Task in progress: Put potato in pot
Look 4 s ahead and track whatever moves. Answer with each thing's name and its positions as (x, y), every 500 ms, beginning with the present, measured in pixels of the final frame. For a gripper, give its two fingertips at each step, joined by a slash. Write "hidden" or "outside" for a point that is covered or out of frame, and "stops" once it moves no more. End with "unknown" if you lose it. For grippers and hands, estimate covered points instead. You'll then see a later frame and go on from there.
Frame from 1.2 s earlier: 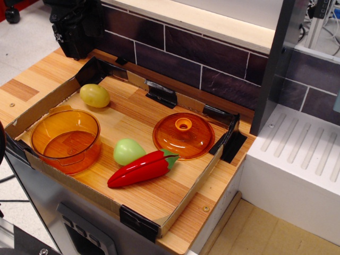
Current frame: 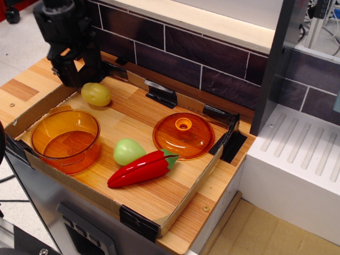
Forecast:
yellow potato: (96, 95) (97, 94) (98, 94) (103, 84) (88, 85) (67, 91) (58, 102) (69, 122) (75, 133)
black robot gripper: (74, 88)/(96, 70) (80, 97)/(99, 77) (86, 105)/(101, 85) (94, 99)/(107, 77) (78, 101)/(94, 79) (55, 108)/(76, 86) (38, 105)/(63, 82) (29, 87)/(57, 62) (24, 76)/(54, 49)

